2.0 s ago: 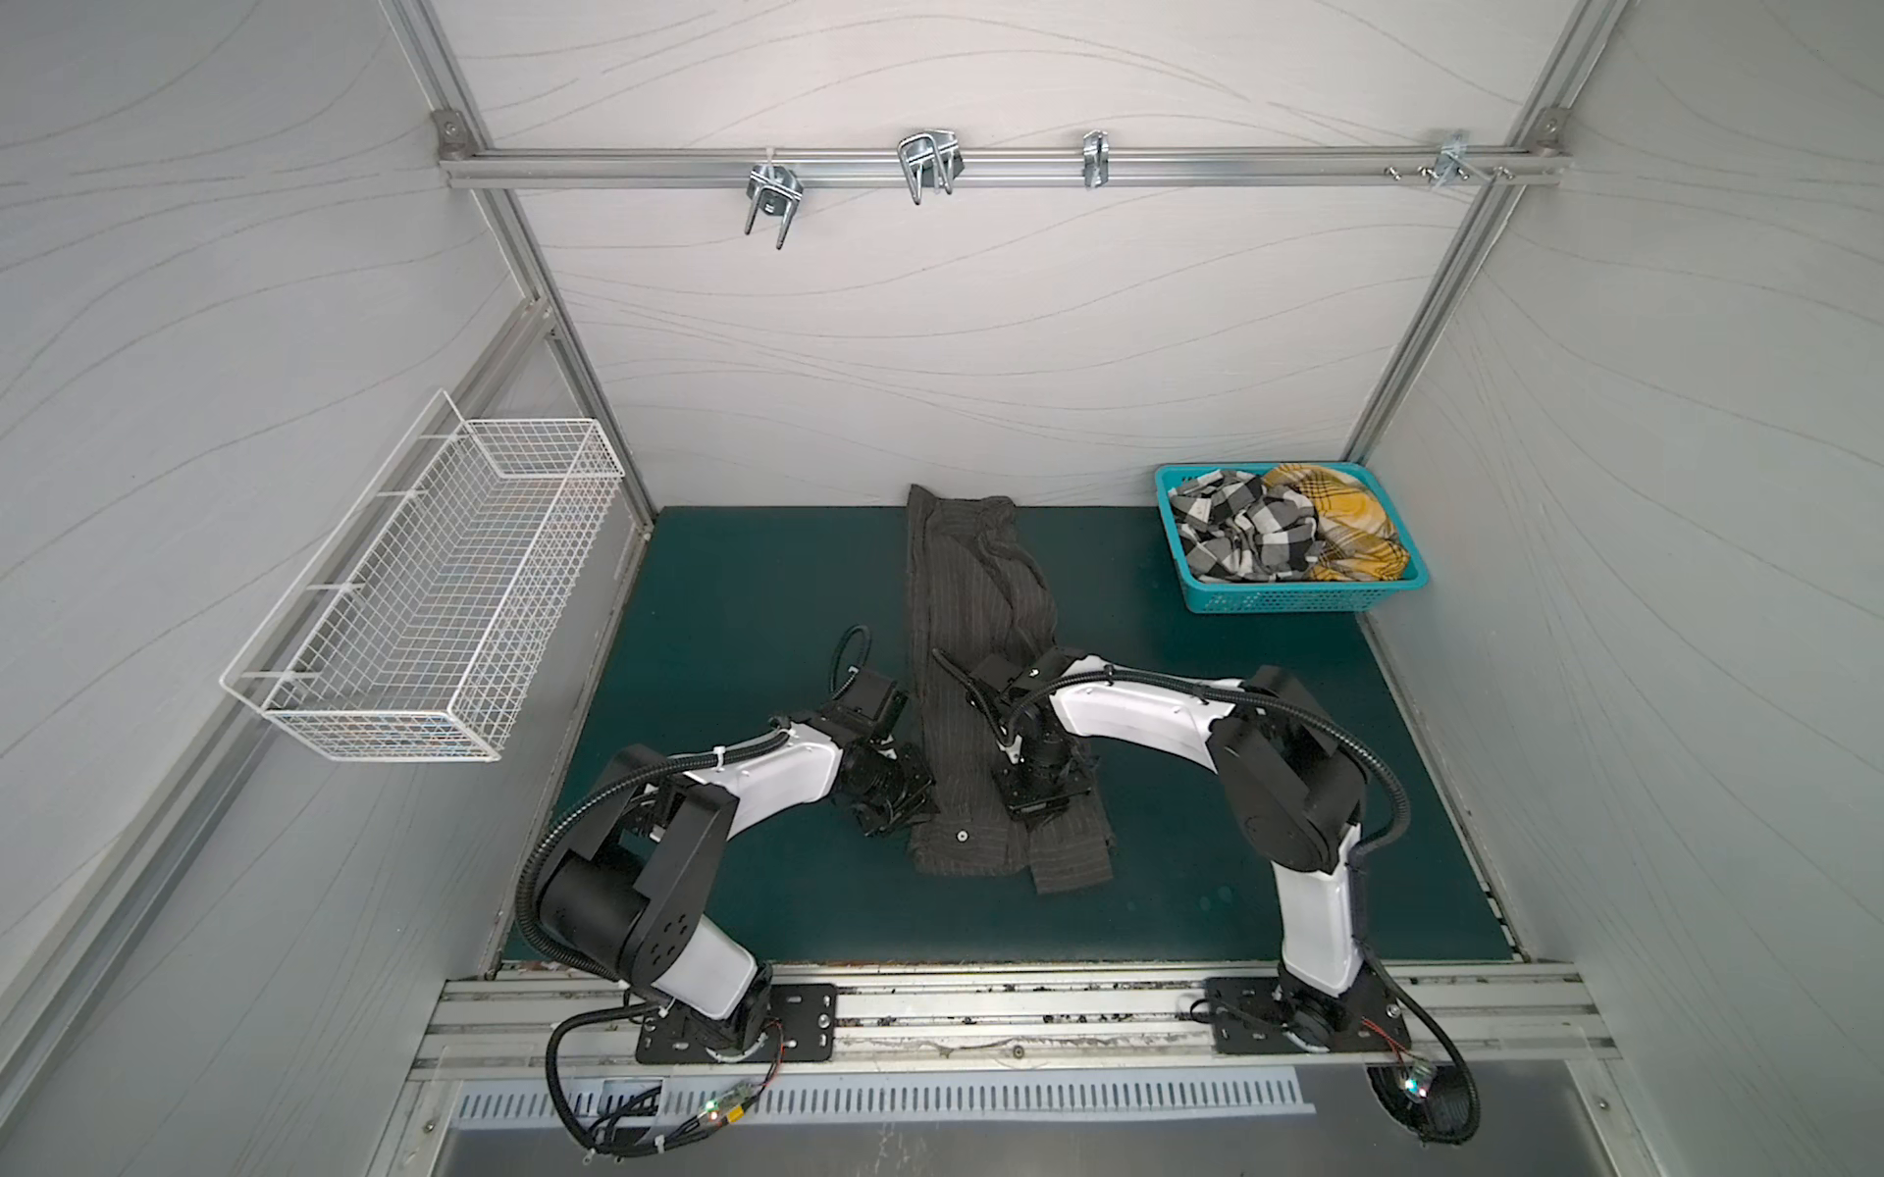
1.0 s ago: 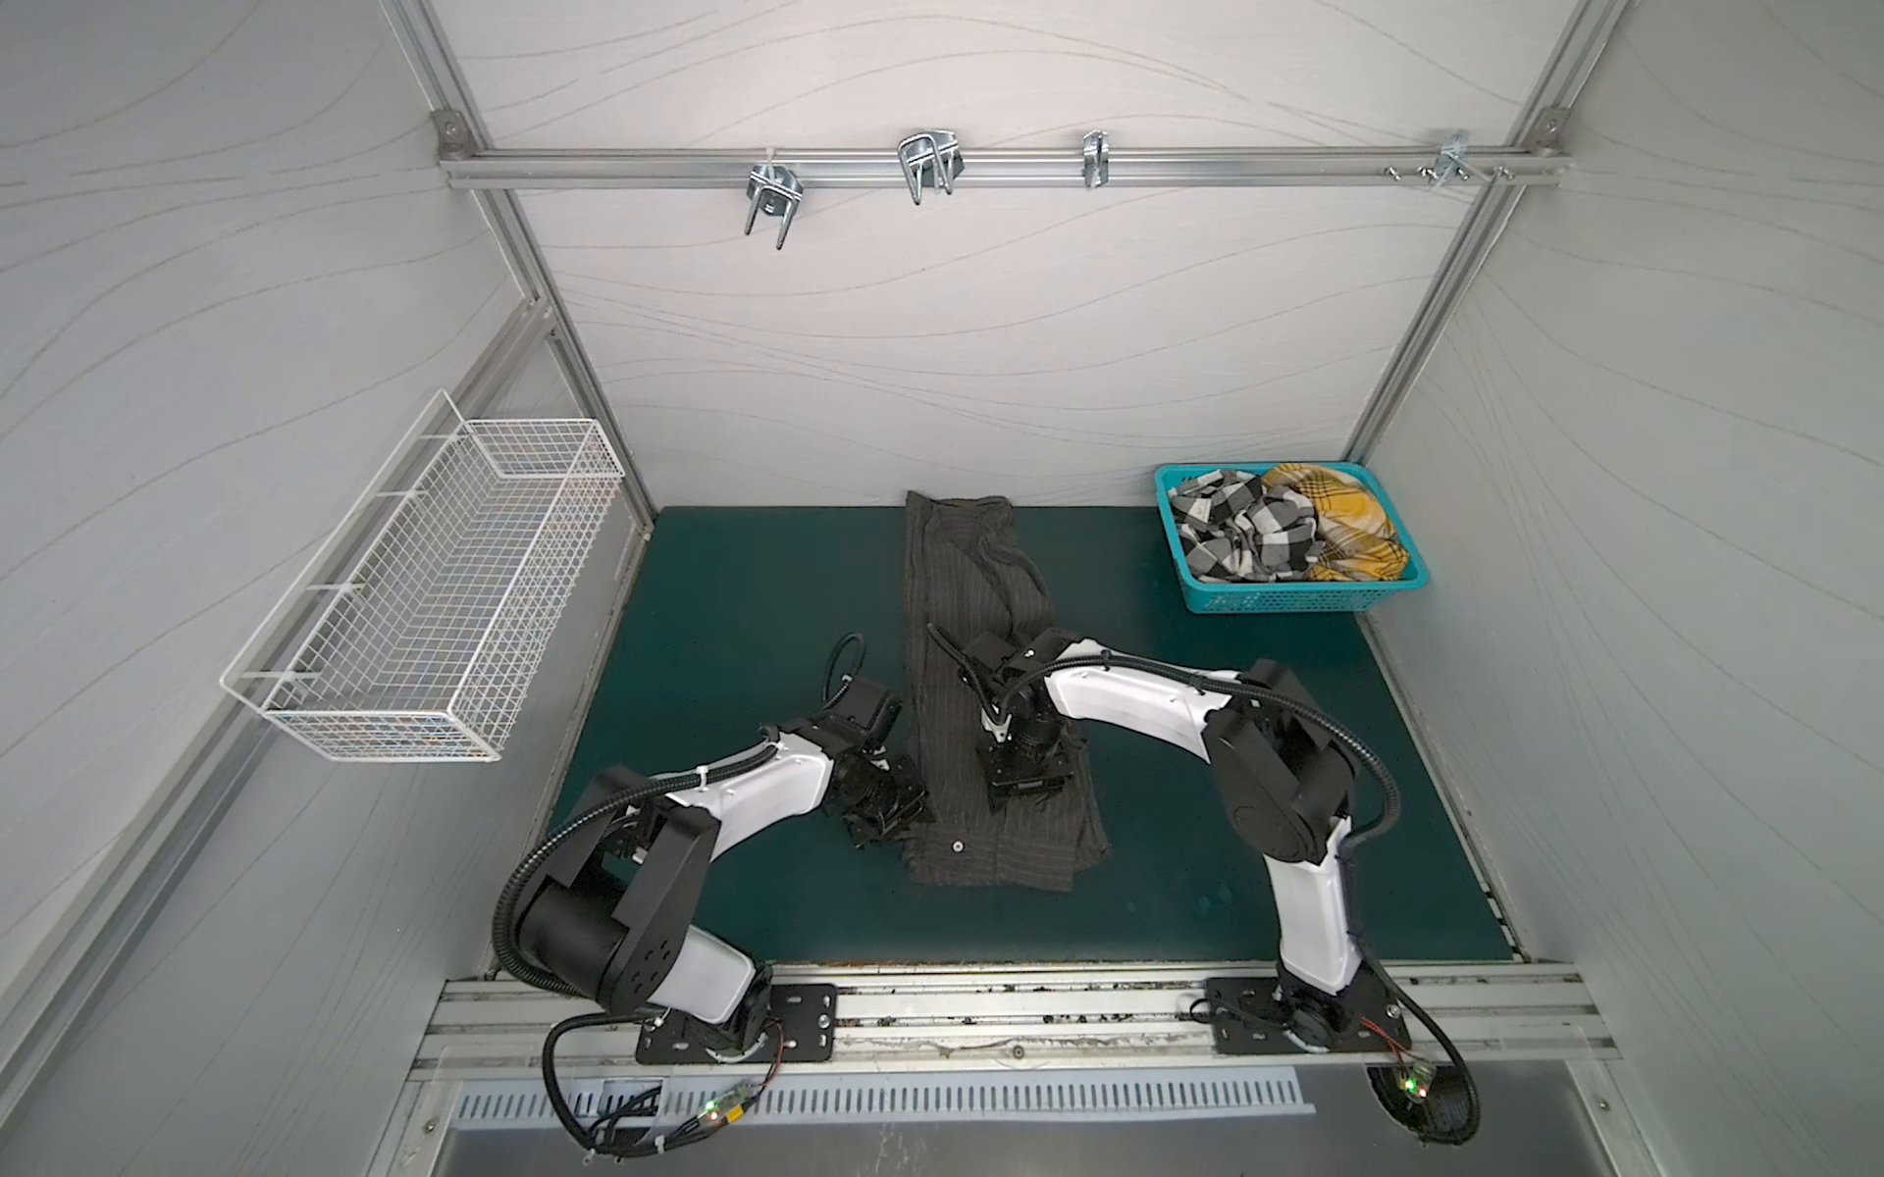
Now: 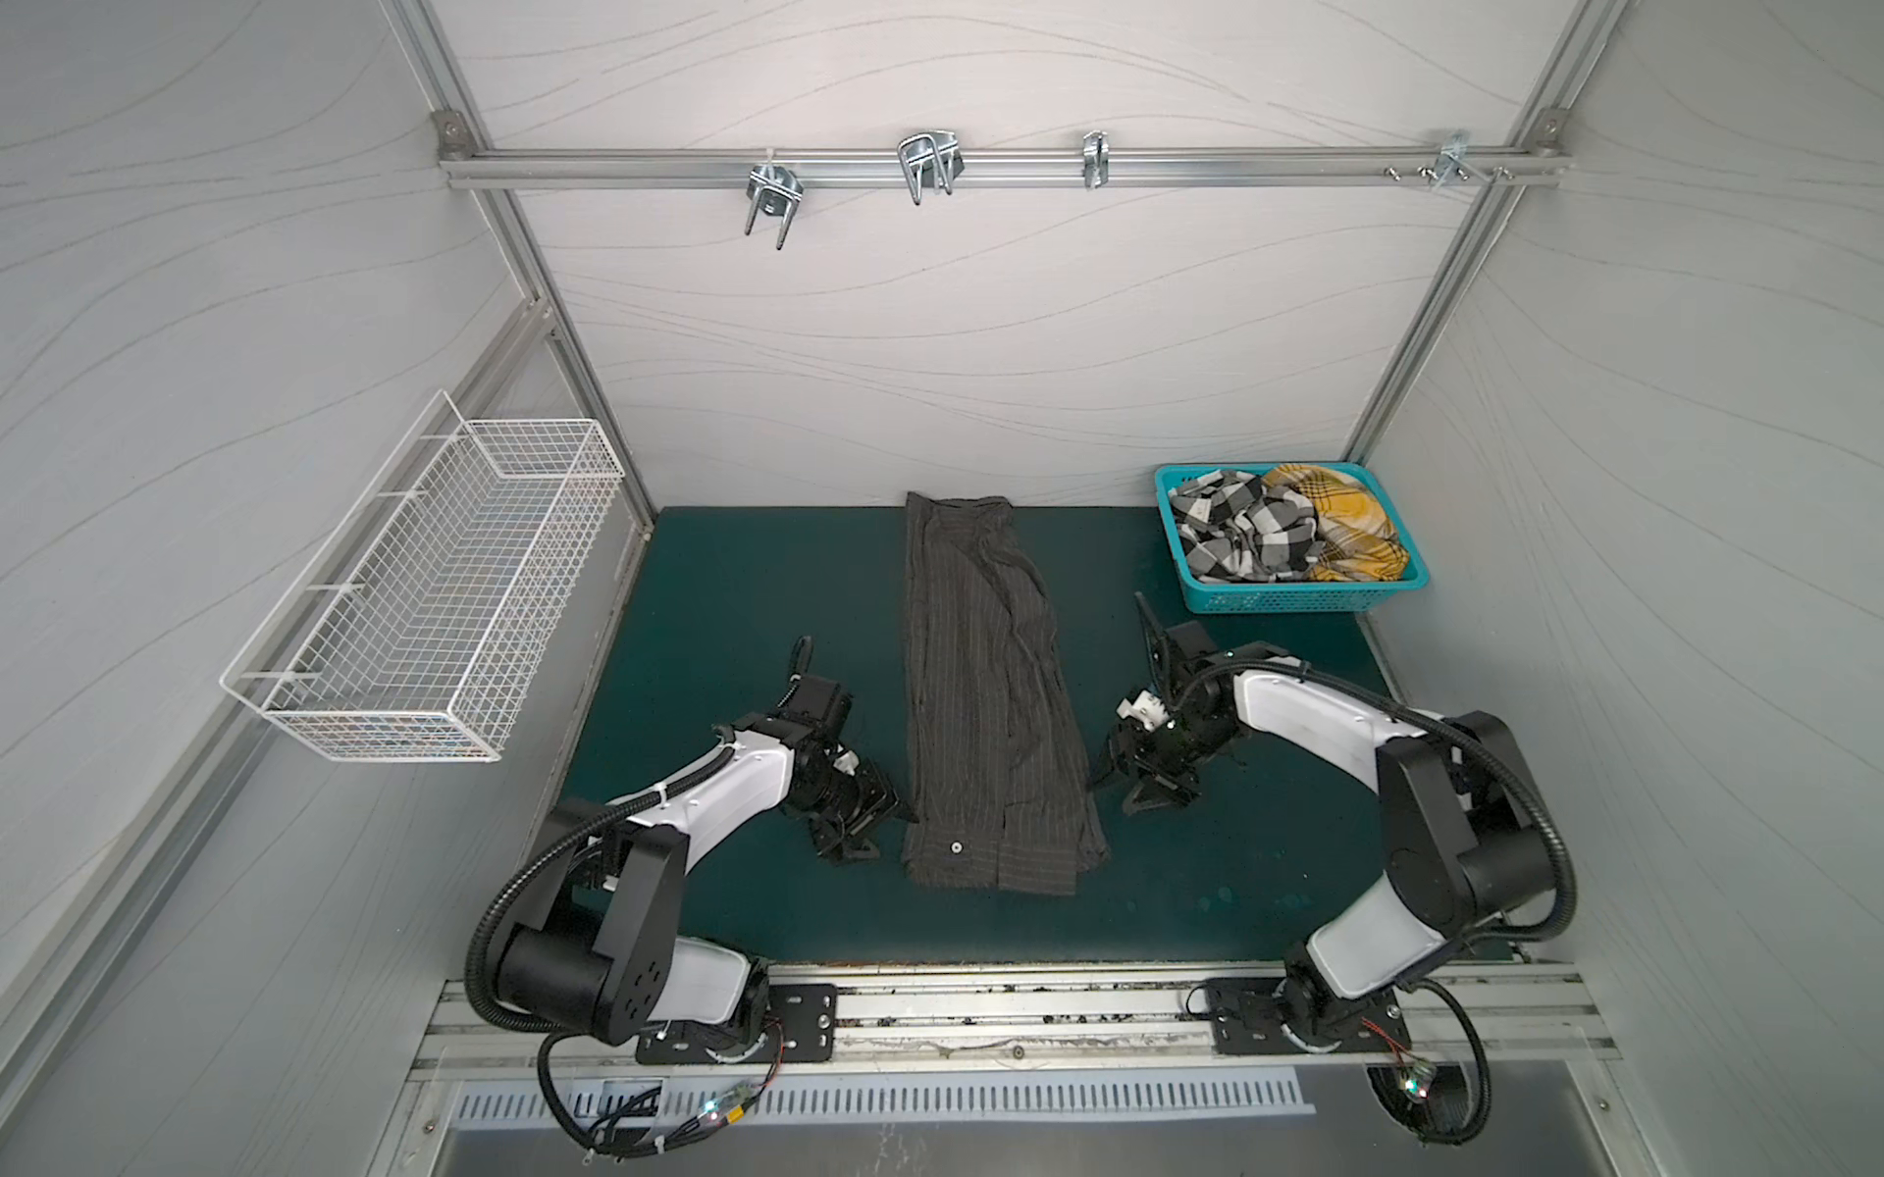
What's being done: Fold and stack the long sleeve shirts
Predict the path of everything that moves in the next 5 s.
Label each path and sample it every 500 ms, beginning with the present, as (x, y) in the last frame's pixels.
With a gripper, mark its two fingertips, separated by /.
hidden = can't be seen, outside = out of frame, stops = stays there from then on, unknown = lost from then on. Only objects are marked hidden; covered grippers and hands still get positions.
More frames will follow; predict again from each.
dark gray pinstriped shirt: (986, 700) (986, 700) (986, 700) (986, 707) (989, 735) (992, 764) (992, 750) (986, 667) (986, 661) (986, 662) (985, 694)
left gripper: (874, 856)/(915, 821) (892, 865)/(927, 830) (905, 861)/(925, 845) (909, 859)/(917, 852) (903, 889)/(910, 883) (896, 921)/(905, 915) (907, 871)/(916, 865) (914, 688)/(920, 682) (927, 623)/(935, 615) (949, 679)/(958, 670) (949, 712)/(958, 703)
right gripper: (1086, 786)/(1125, 812) (1077, 818)/(1113, 842) (1077, 833)/(1100, 847) (1075, 838)/(1086, 845) (1084, 870)/(1093, 876) (1095, 905)/(1103, 911) (1084, 870)/(1093, 876) (1050, 677)/(1059, 683) (1049, 639)/(1059, 648) (1056, 708)/(1066, 717) (1061, 745)/(1070, 754)

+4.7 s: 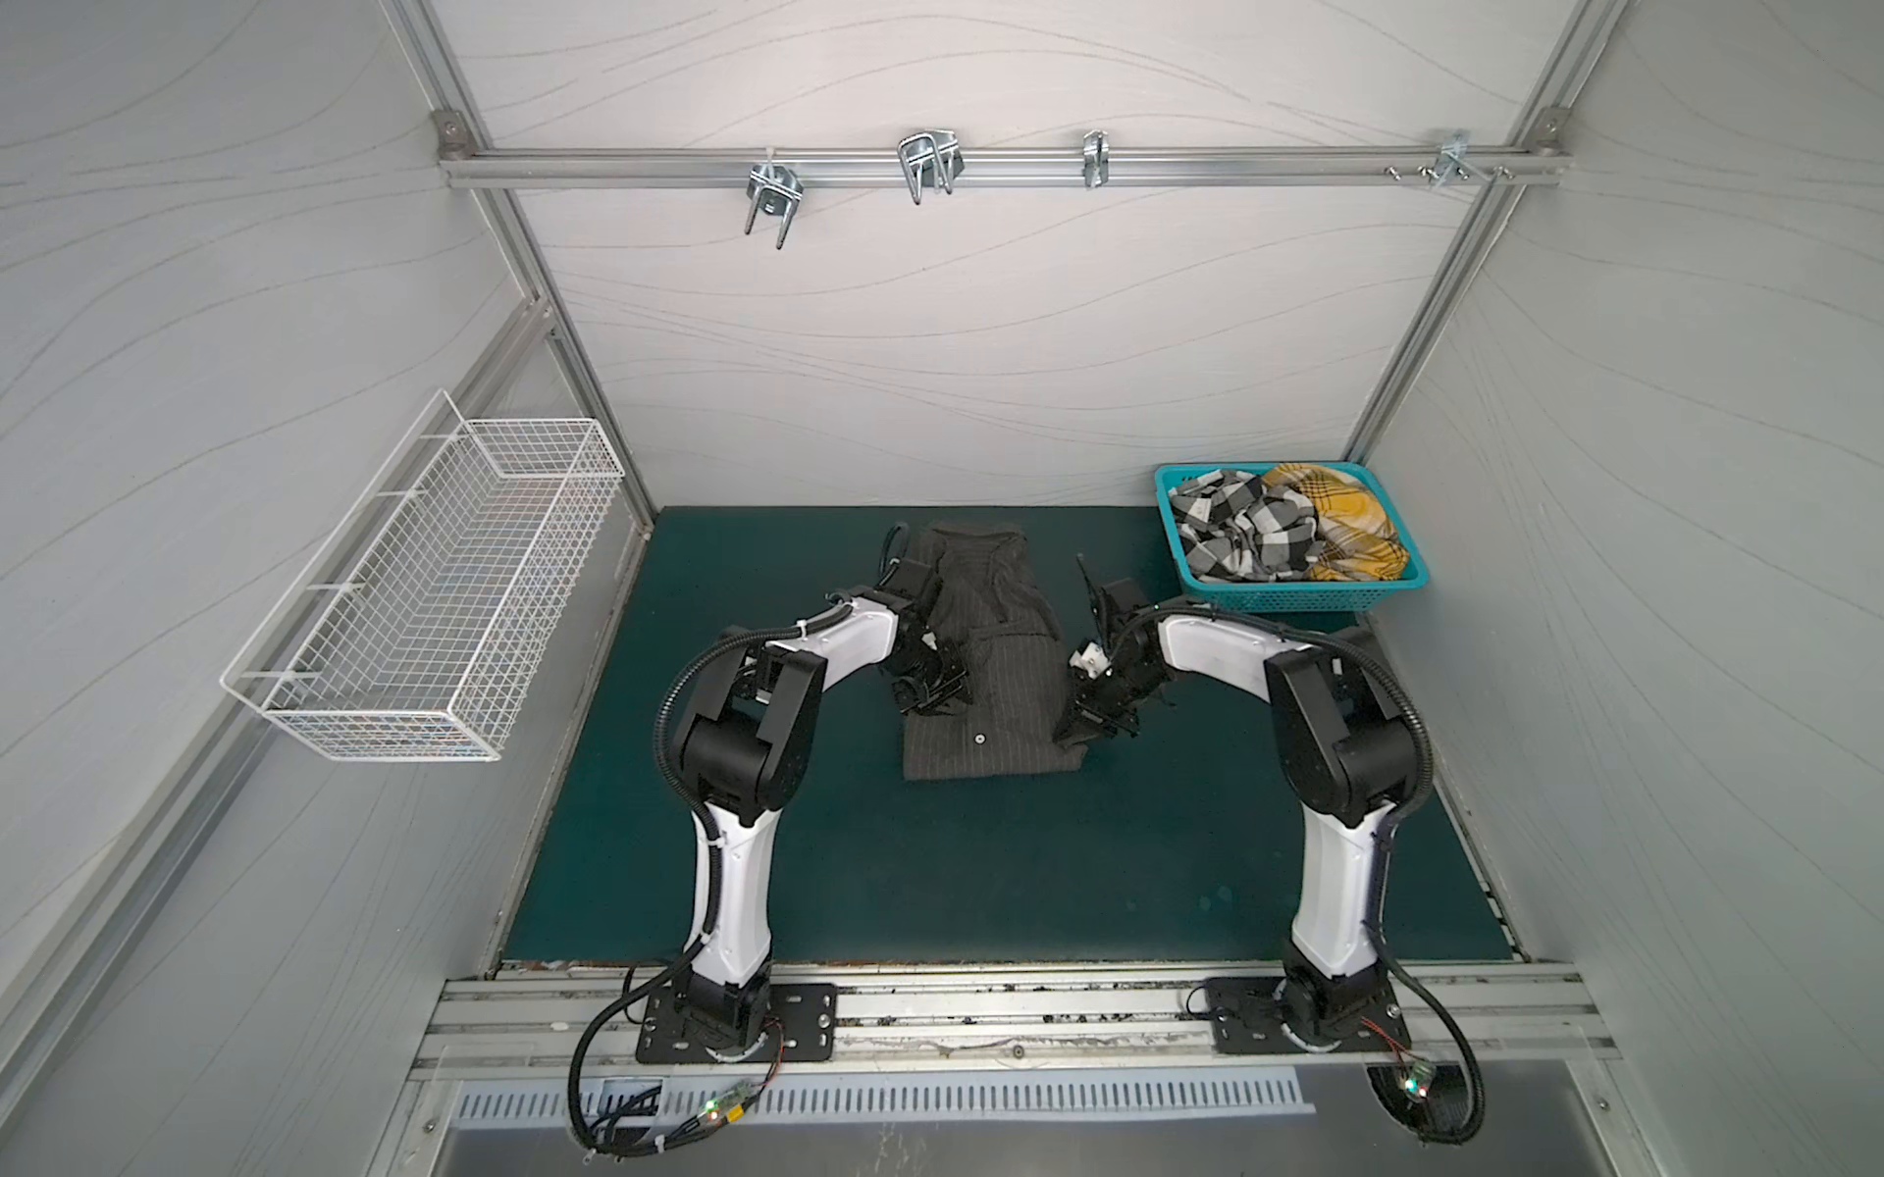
dark gray pinstriped shirt: (986, 662) (984, 710) (983, 733) stops
left gripper: (960, 709)/(969, 700) (944, 713)/(952, 704) (927, 722)/(936, 713) (936, 710)/(945, 702) (959, 713)/(970, 705) (978, 725)/(990, 719) (907, 718)/(921, 708) (872, 821)/(901, 792) (868, 873)/(904, 840) stops
right gripper: (1057, 736)/(1066, 744) (1063, 750)/(1072, 759) (1040, 716)/(1051, 723) (1045, 710)/(1057, 716) (1049, 736)/(1061, 742) (1056, 795)/(1068, 801) (1068, 817)/(1102, 827) (1069, 837)/(1106, 851) (1063, 855)/(1101, 865) stops

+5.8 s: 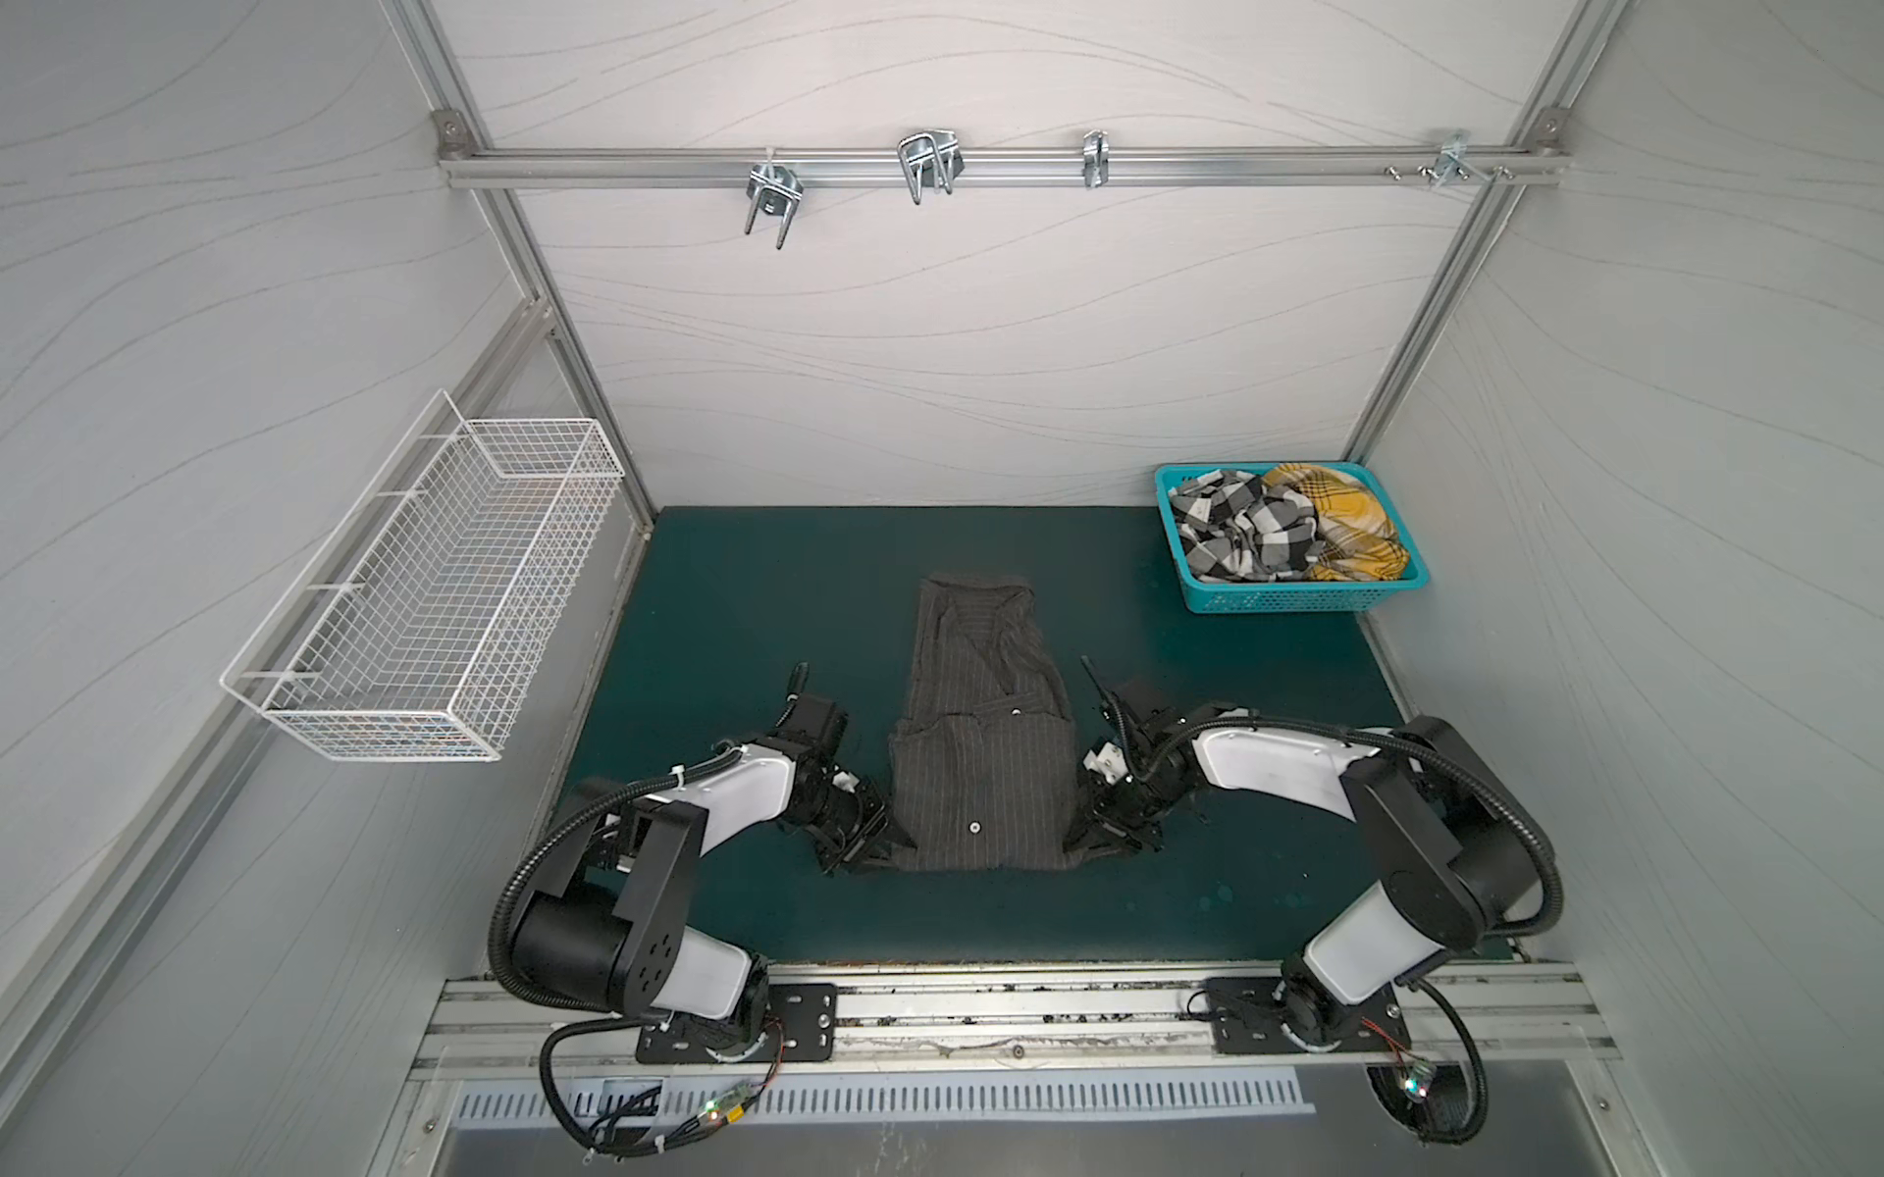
dark gray pinstriped shirt: (986, 736) (987, 736) (993, 774) (1001, 767) (1006, 718) (1004, 680) (1001, 692) (995, 724) stops
left gripper: (892, 865)/(918, 844) (902, 853)/(911, 847) (904, 898)/(913, 890) (921, 850)/(930, 842) (924, 721)/(940, 706) (895, 597)/(927, 565) (948, 692)/(970, 675) (933, 753)/(951, 736) (924, 746)/(942, 734) (920, 784)/(935, 772) (920, 768)/(936, 756)
right gripper: (1063, 847)/(1080, 856) (1069, 846)/(1078, 852) (1089, 883)/(1098, 889) (1104, 839)/(1113, 846) (1093, 714)/(1112, 728) (1060, 580)/(1101, 606) (1045, 672)/(1069, 681) (1036, 733)/(1054, 742) (1041, 756)/(1058, 762) stops

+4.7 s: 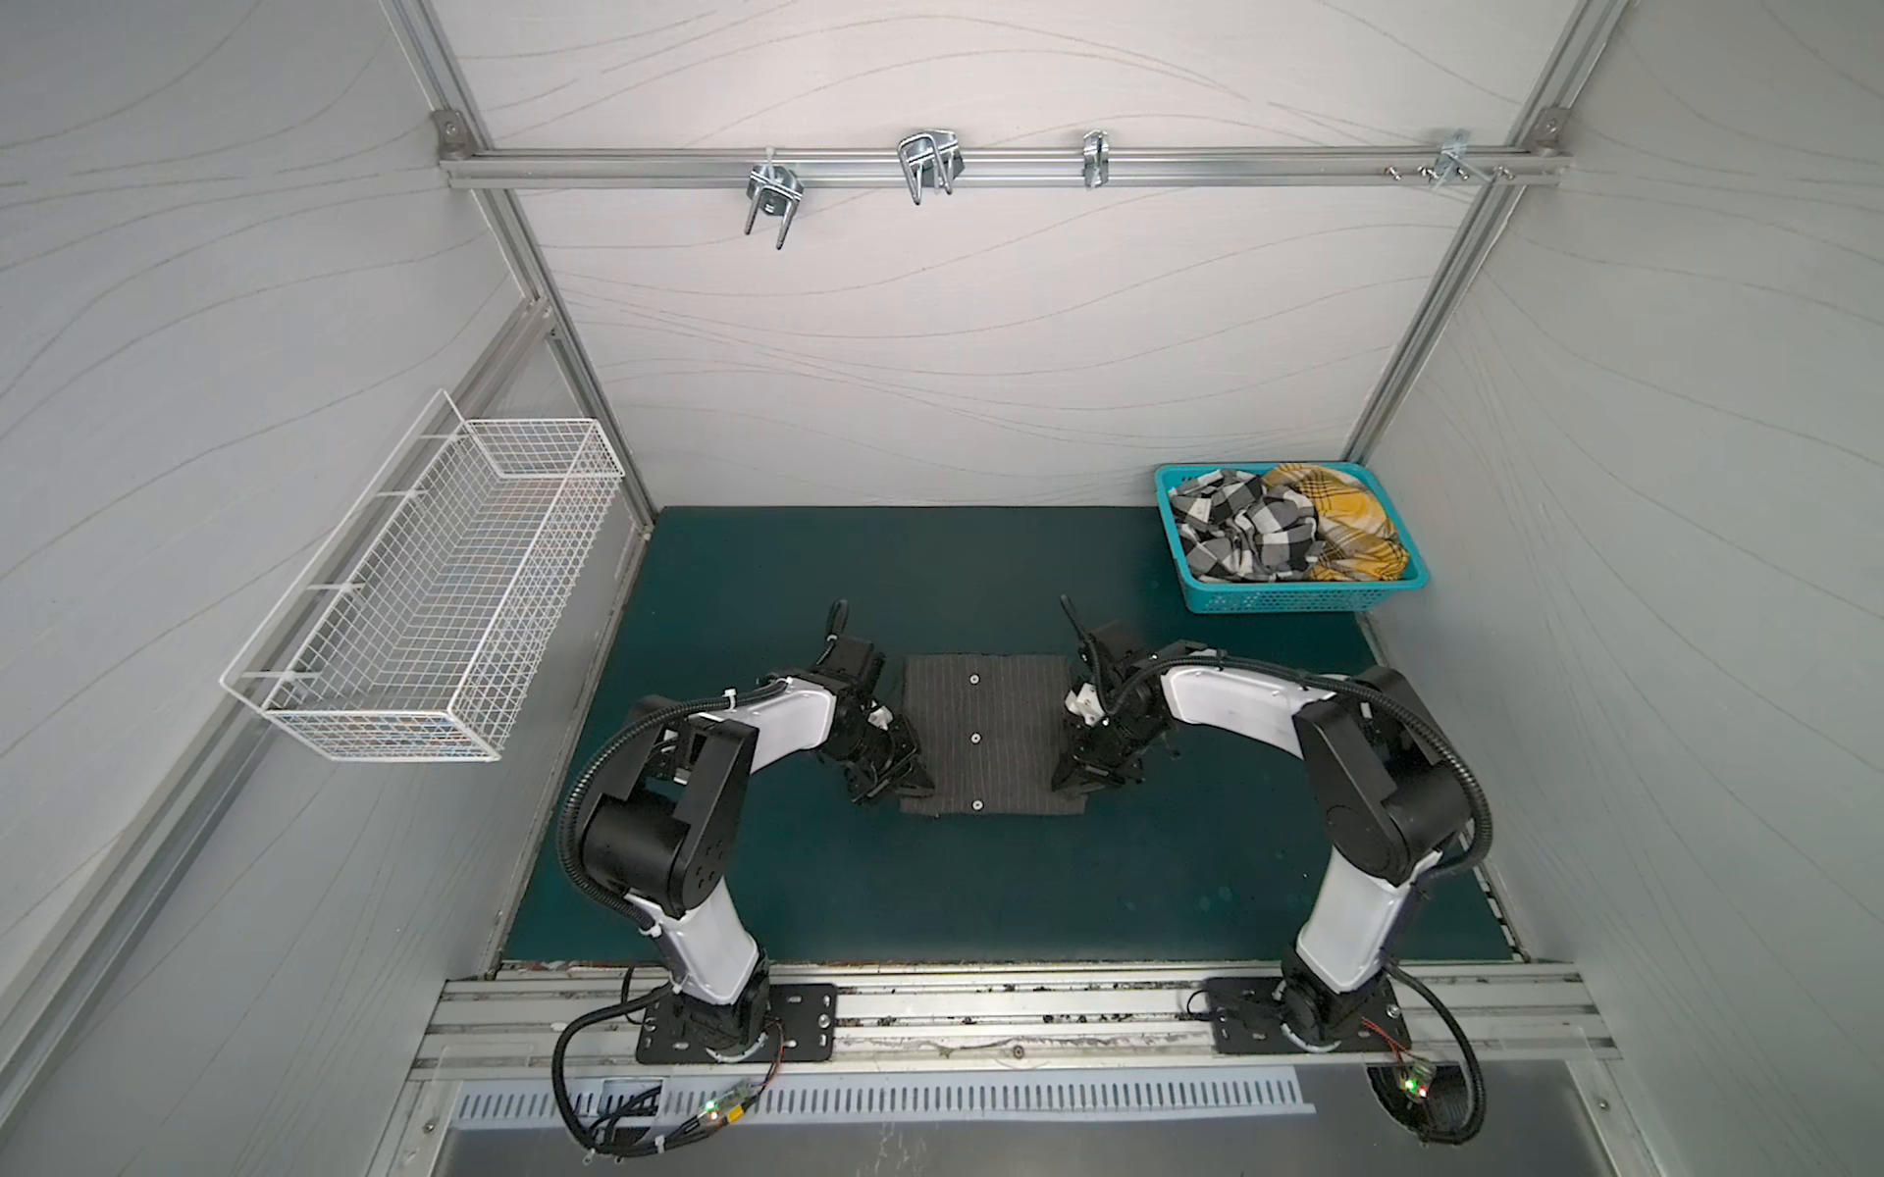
dark gray pinstriped shirt: (989, 736) (988, 736) (986, 736) (986, 735) (986, 733) (986, 749) (986, 769) stops
left gripper: (918, 794)/(933, 783) (921, 750)/(938, 739) (924, 706)/(942, 694) (925, 698)/(940, 687) (927, 675)/(942, 664) (906, 710)/(935, 686) (879, 760)/(925, 719) (875, 788)/(927, 740) (887, 801)/(935, 752) (897, 810)/(941, 772) (899, 812)/(949, 774)
right gripper: (1051, 786)/(1069, 792) (1038, 758)/(1055, 764) (1024, 730)/(1042, 736) (1025, 711)/(1044, 718) (1032, 670)/(1052, 679) (1041, 693)/(1067, 702) (1050, 732)/(1083, 741) (1053, 765)/(1090, 774) (1051, 794)/(1092, 803) stops

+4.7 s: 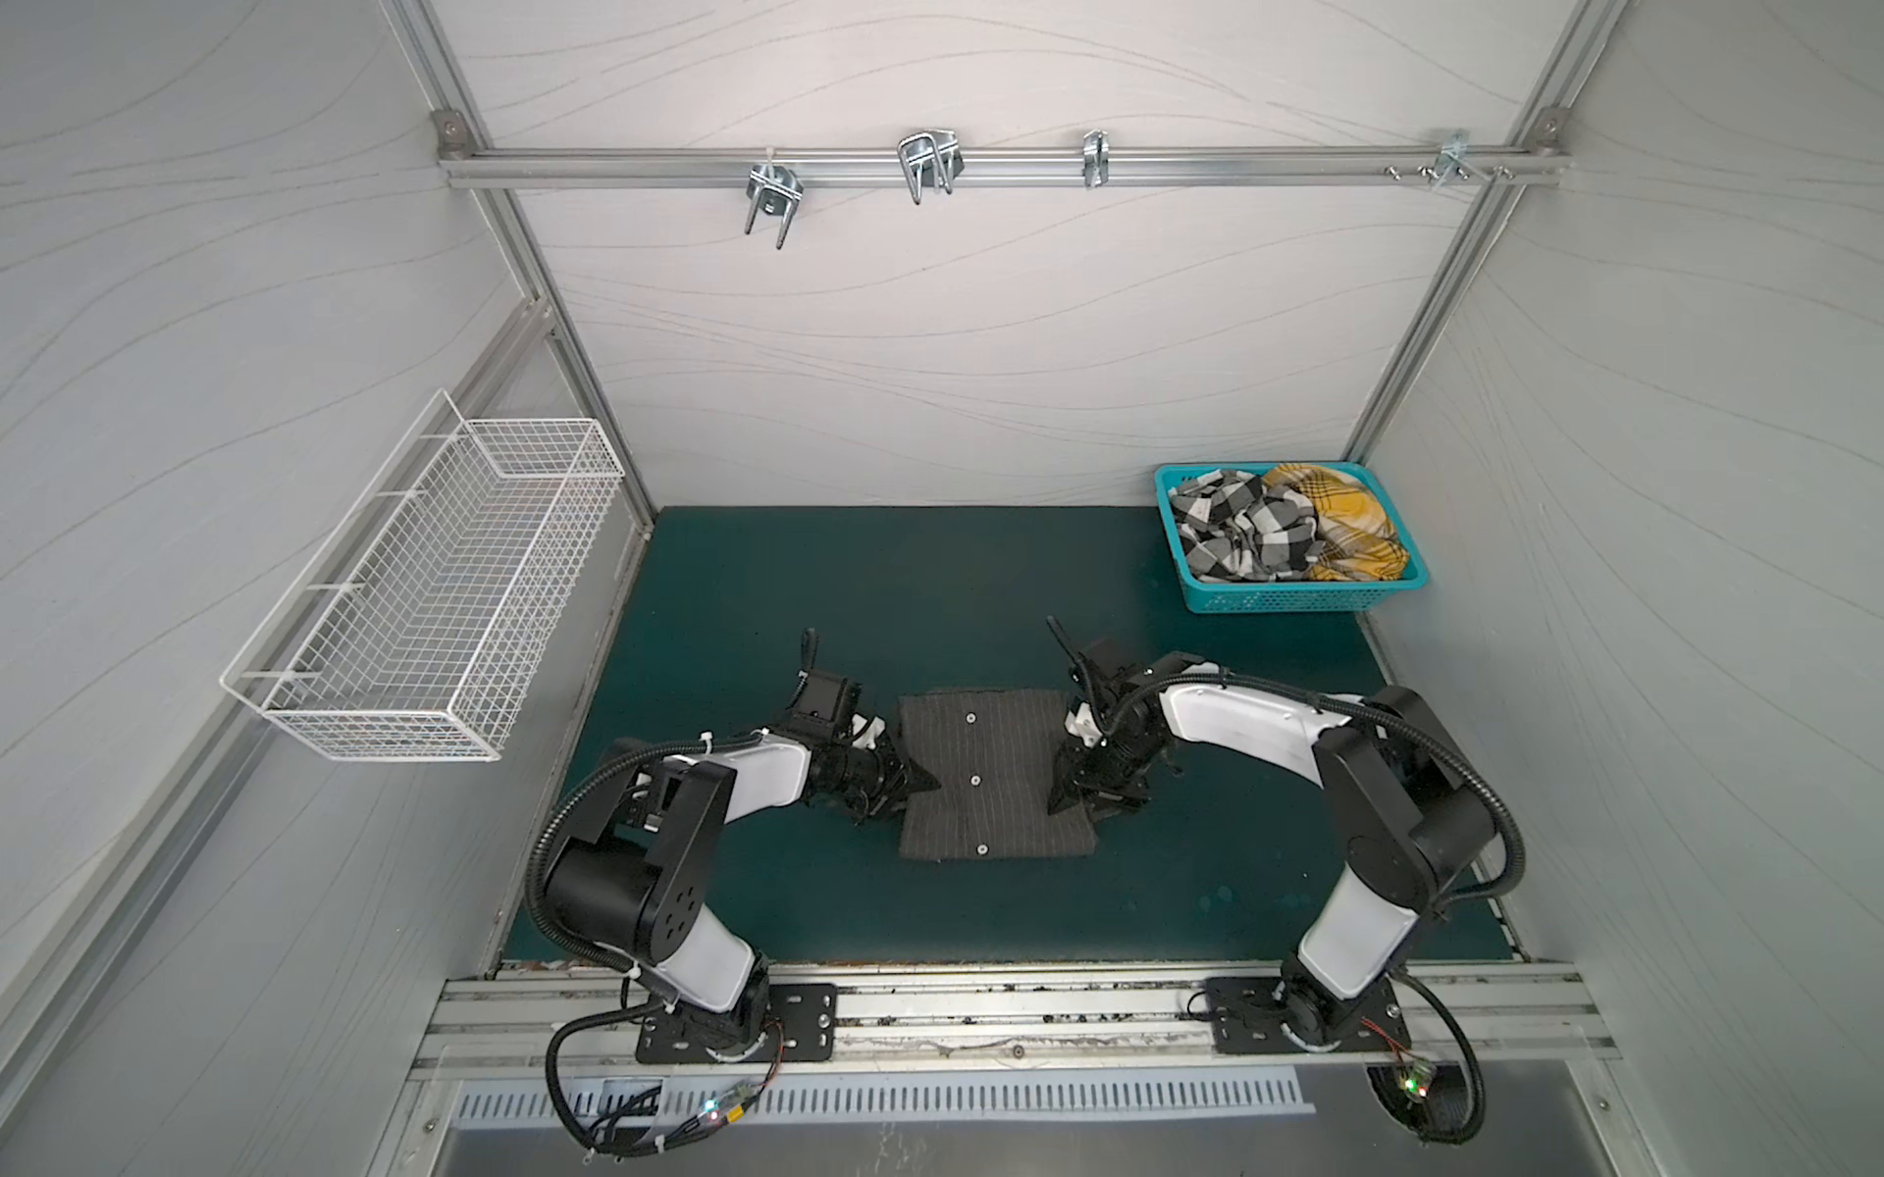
left gripper: (901, 812)/(942, 783) (898, 812)/(954, 768) (889, 797)/(930, 753) (921, 783)/(950, 761) (921, 783)/(945, 768) (901, 762)/(936, 724) (901, 750)/(936, 718) (913, 747)/(942, 727) (921, 753)/(945, 736) (913, 709)/(933, 694) (921, 777)/(941, 766)
right gripper: (1048, 809)/(1089, 818) (1045, 803)/(1089, 812) (1045, 800)/(1089, 809) (1043, 800)/(1089, 809) (1042, 800)/(1089, 809) (1045, 780)/(1095, 789) (1048, 780)/(1095, 789) (1042, 780)/(1095, 789) (1042, 783)/(1095, 789) (1051, 762)/(1095, 768) (1060, 760)/(1101, 766)

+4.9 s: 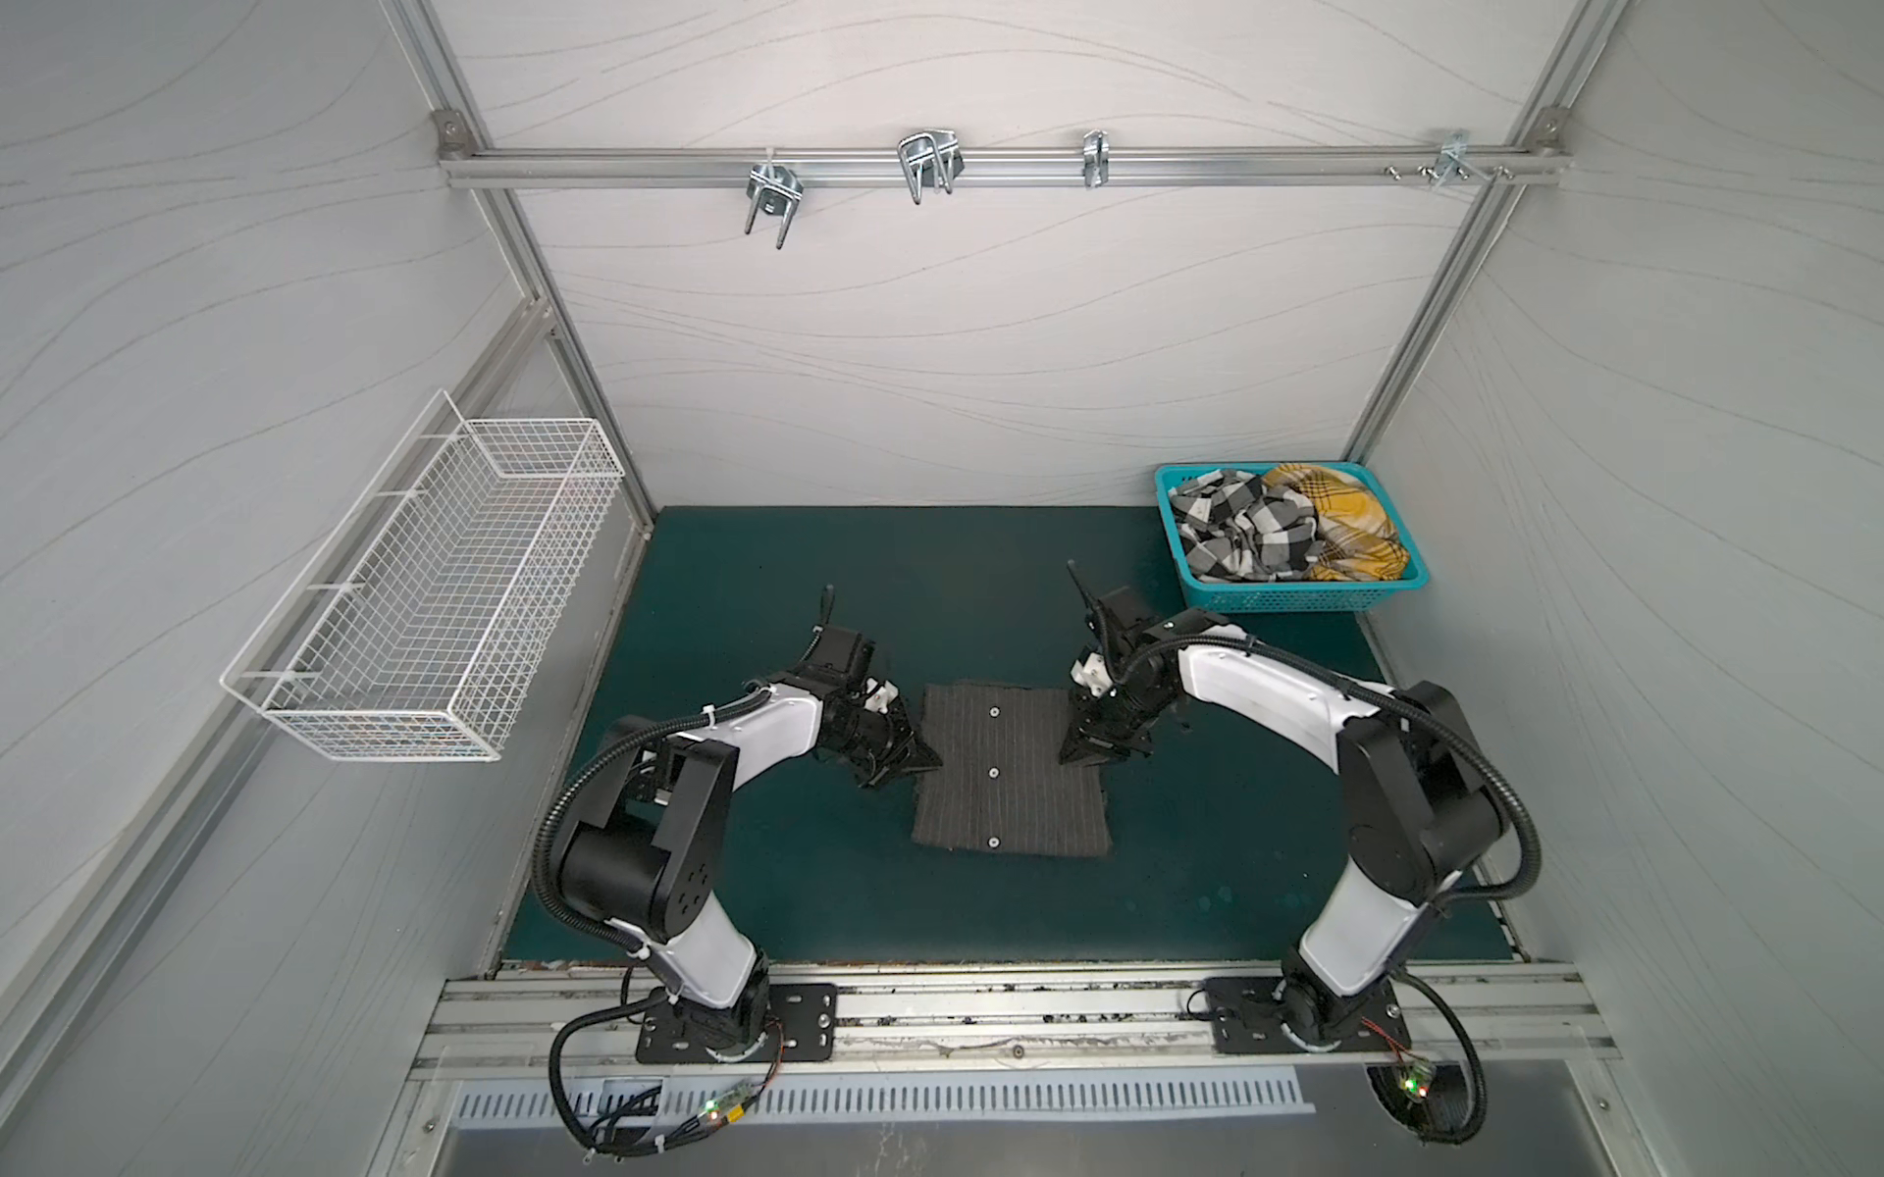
dark gray pinstriped shirt: (1010, 771) (1010, 774) (1010, 774) (1010, 774) (1010, 774) (1010, 774) (1010, 774) (1014, 771) (1001, 753) (966, 709) (789, 671)
left gripper: (921, 774)/(942, 762) (918, 792)/(939, 780) (880, 703)/(901, 686) (851, 749)/(879, 715) (835, 786)/(870, 739) (872, 786)/(909, 743) (910, 786)/(948, 747) (930, 774)/(964, 750) (934, 748)/(955, 739) (915, 691)/(927, 683) (795, 615)/(807, 606)
right gripper: (1060, 759)/(1101, 765) (1060, 765)/(1101, 771) (1066, 730)/(1101, 744) (1089, 751)/(1124, 769) (1104, 770)/(1139, 789) (1088, 782)/(1126, 793) (1071, 794)/(1113, 797) (1071, 794)/(1113, 797) (1079, 778)/(1114, 783) (1098, 736)/(1119, 747) (1116, 753)/(1133, 765)

